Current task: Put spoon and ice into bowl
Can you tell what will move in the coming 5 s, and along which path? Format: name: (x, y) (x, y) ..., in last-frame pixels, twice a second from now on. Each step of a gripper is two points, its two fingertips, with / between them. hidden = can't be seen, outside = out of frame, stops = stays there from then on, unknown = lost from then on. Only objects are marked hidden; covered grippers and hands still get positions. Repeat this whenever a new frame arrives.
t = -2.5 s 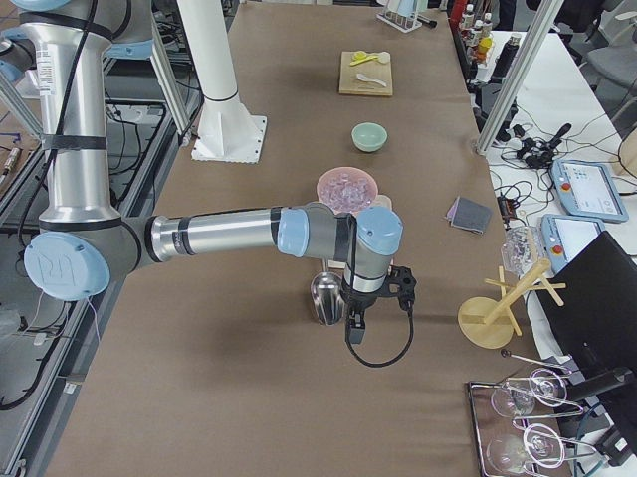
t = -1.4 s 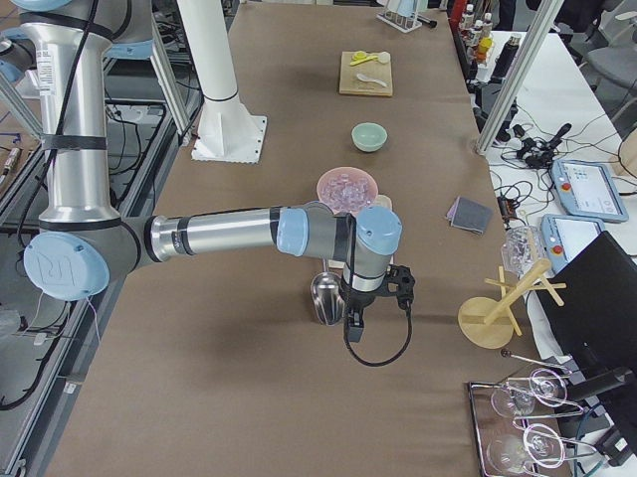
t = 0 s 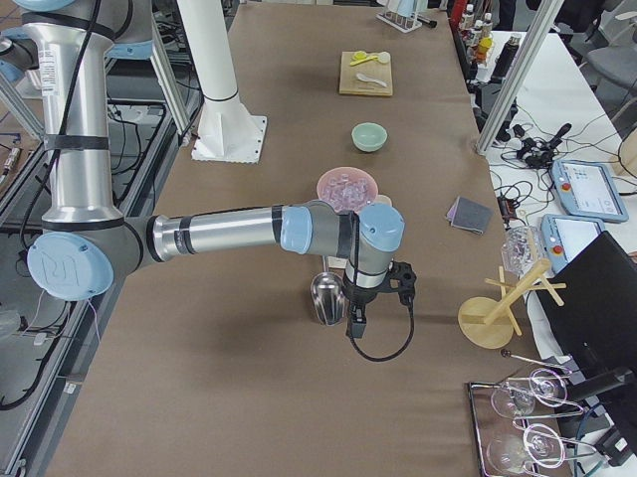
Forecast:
robot's left gripper: outside/(370, 2) outside/(370, 2) outside/(371, 1) outside/(377, 7) (389, 20)/(383, 29) (389, 36)/(382, 45) (389, 47)/(383, 55) stops
robot's right gripper: (350, 299)/(351, 333) (349, 298)/(350, 333) (348, 297)/(349, 331) (359, 279)/(363, 313) (372, 253)/(381, 285) (381, 225)/(391, 255) (384, 181)/(390, 206) (358, 162)/(364, 184) (346, 168)/(352, 189) (344, 173)/(351, 193) (343, 179)/(349, 198)

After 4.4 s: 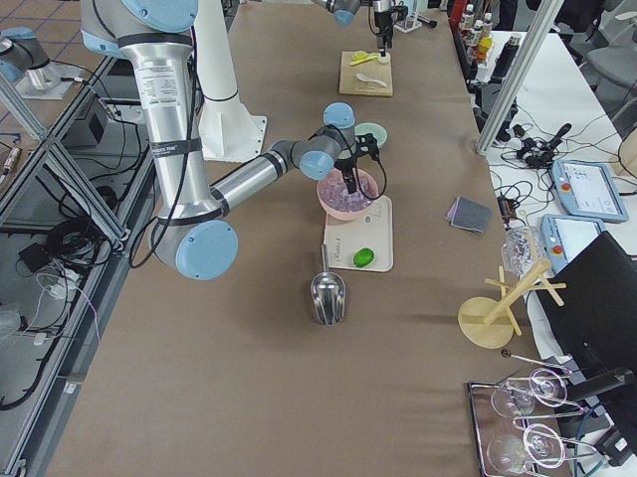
clear ice cube: (347, 193) (347, 193) (347, 193) (347, 190) (350, 181) (357, 165) (365, 148) (369, 138) (372, 134) (373, 131) (373, 128)
robot's left gripper: (389, 49)/(383, 57) (389, 50)/(383, 57) (389, 50)/(383, 57) (389, 50)/(383, 57) (389, 50)/(383, 58) (383, 59)/(377, 67) (381, 70)/(375, 78) (380, 75)/(374, 82) (379, 79)/(374, 84) (377, 82)/(375, 84) (380, 79)/(379, 80)
robot's right gripper: (344, 172)/(351, 192) (343, 178)/(350, 197) (342, 180)/(348, 198) (345, 187)/(346, 192) (345, 175)/(347, 180) (353, 149)/(355, 154) (361, 139)/(363, 144) (367, 132)/(369, 138) (370, 128)/(371, 133) (370, 124)/(372, 129) (371, 120)/(372, 125)

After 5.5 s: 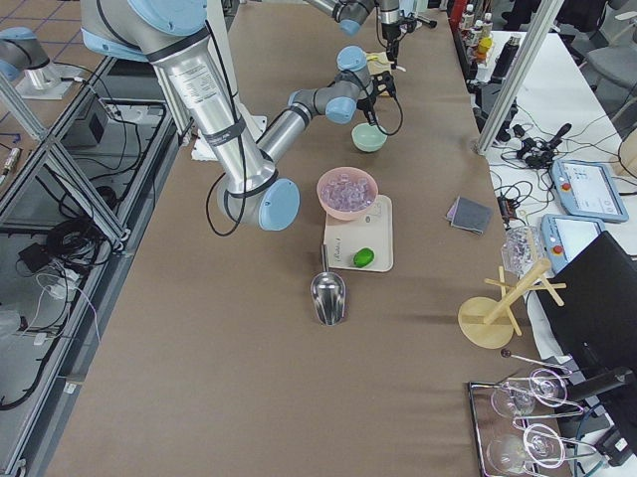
white spoon: (390, 65) (395, 65) (398, 67) (395, 75) hidden hidden hidden hidden hidden hidden (376, 133)
clear ice cube: (373, 125) (367, 126) (364, 130) (372, 138) hidden hidden hidden hidden hidden hidden (371, 143)
robot's left gripper: (394, 68)/(393, 70) (403, 66)/(403, 67) (403, 67)/(403, 68) (399, 73)/(400, 74) (398, 86)/(399, 87) (394, 104)/(396, 104) (379, 125)/(381, 126) (376, 127)/(378, 128) (387, 94)/(394, 99) (396, 46)/(397, 55) (394, 3)/(391, 13)
robot's right gripper: (371, 120)/(373, 124) (361, 122)/(363, 126) (364, 124)/(366, 128) (371, 127)/(374, 135) (375, 117)/(380, 137) (388, 137)/(394, 161) (396, 155)/(403, 180) (400, 159)/(408, 184) (409, 170)/(419, 195) (405, 224)/(419, 251) (371, 259)/(383, 290)

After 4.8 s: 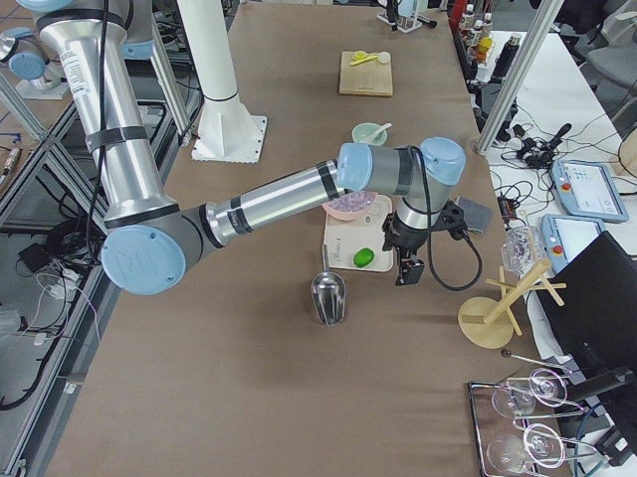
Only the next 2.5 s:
robot's left gripper: (396, 22)/(395, 32) outside/(383, 0) outside outside stops
robot's right gripper: (386, 251)/(400, 283) (363, 266)/(376, 297) (351, 301)/(358, 335) (338, 312)/(338, 348) (341, 309)/(340, 346) (345, 303)/(345, 339)

